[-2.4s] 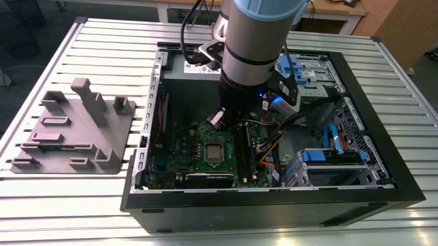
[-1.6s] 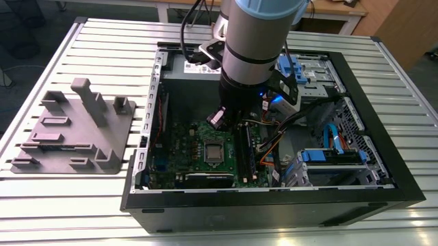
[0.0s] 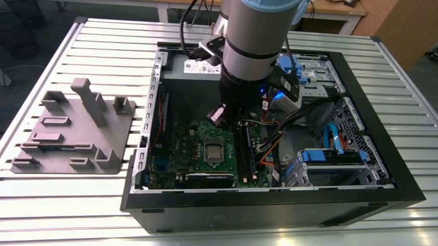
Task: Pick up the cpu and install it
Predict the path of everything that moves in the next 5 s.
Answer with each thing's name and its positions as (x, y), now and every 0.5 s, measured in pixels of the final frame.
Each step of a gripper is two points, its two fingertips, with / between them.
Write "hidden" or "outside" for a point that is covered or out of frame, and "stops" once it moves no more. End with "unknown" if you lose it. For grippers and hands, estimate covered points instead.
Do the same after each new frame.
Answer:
gripper: (233, 134)/(233, 134) (233, 132)/(233, 132) (233, 128)/(232, 128) (232, 125)/(232, 125) (232, 122)/(232, 122) stops

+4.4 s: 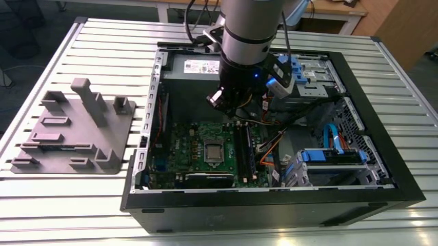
gripper: (232, 119)/(232, 119) (231, 120)/(231, 120) (230, 121)/(230, 121) (229, 121)/(229, 121) (229, 124)/(229, 124) (229, 127)/(229, 127) (229, 129)/(229, 130) (229, 131)/(229, 131) (230, 133)/(230, 134) stops

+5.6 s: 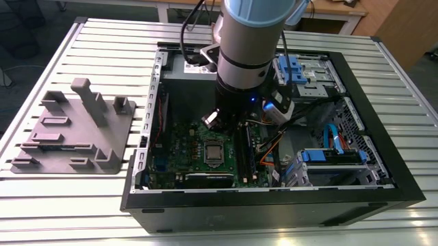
gripper: (230, 139)/(230, 139) (230, 141)/(230, 141) (230, 142)/(230, 142) (230, 144)/(230, 144) (230, 146)/(230, 146) (230, 146)/(230, 146) (230, 147)/(229, 147) stops

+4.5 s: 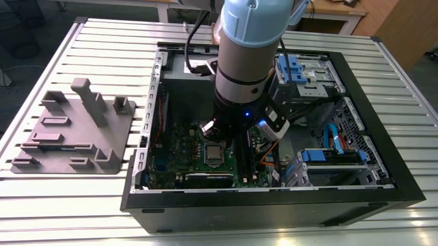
thin metal CPU socket lever: (223, 138) (223, 138) (223, 139) (223, 139) (223, 141) (223, 143) (223, 145) (223, 146) stops
gripper: (230, 150)/(229, 150) (230, 150)/(229, 150) (230, 150)/(229, 150) (230, 151)/(229, 151) (230, 154)/(230, 154) (230, 156)/(230, 156) (230, 157)/(229, 157) (229, 159)/(229, 159) stops

